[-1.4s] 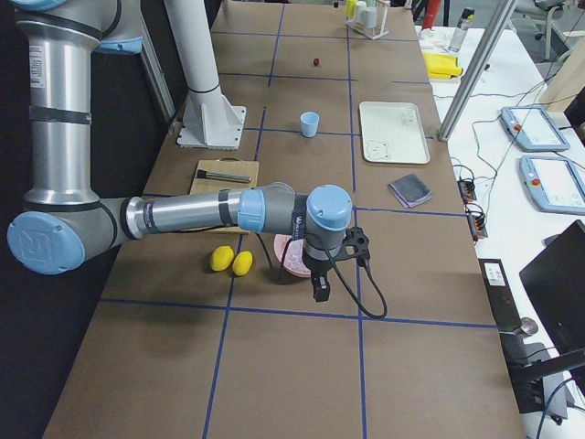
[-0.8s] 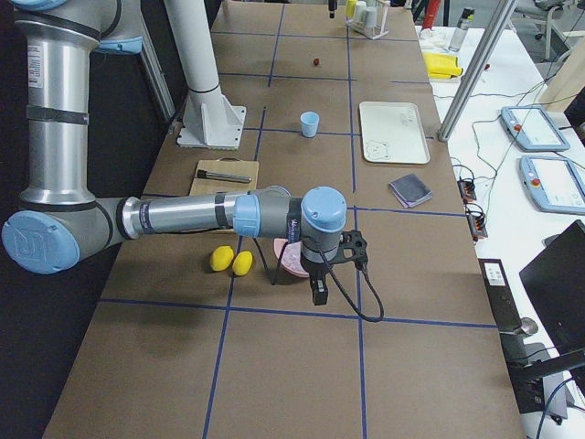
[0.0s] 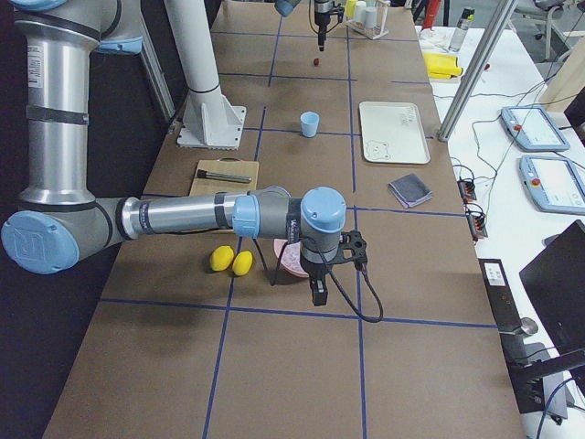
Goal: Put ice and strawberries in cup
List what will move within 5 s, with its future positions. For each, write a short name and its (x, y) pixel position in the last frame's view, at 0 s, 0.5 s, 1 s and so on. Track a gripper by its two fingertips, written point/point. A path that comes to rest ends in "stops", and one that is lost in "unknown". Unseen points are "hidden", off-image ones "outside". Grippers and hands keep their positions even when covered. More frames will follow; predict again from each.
small red strawberry: (316, 62) (316, 62) (316, 62) (316, 62) (316, 62) (316, 62) (313, 51) (310, 40) (306, 29) (310, 57) (312, 82)
robot's left gripper: (324, 40)/(321, 50) (323, 51)/(321, 60) (321, 51)/(319, 61) (319, 53)/(316, 63) (317, 57)/(315, 65) (316, 60)/(315, 63) (313, 54)/(312, 57) (305, 32)/(303, 35) (306, 27)/(305, 31) (306, 53)/(306, 57) (314, 86)/(315, 90)

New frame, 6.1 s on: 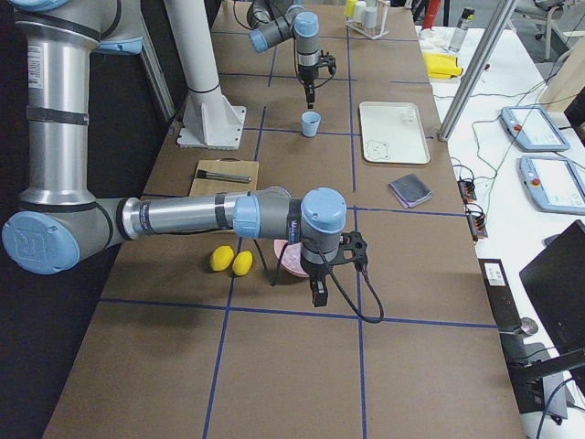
robot's left gripper: (309, 103)/(310, 108) (307, 95)/(310, 108) (307, 72)/(305, 85) (317, 41)/(311, 52) (330, 16)/(322, 25) outside/(327, 5) outside outside stops
robot's right gripper: (312, 268)/(317, 300) (311, 268)/(317, 300) (309, 270)/(314, 302) (308, 270)/(313, 303) (308, 271)/(313, 303) (308, 271)/(313, 303) (308, 271)/(313, 303) (308, 271)/(312, 304) (304, 278)/(308, 310) (301, 282)/(303, 315) (301, 282)/(303, 315)

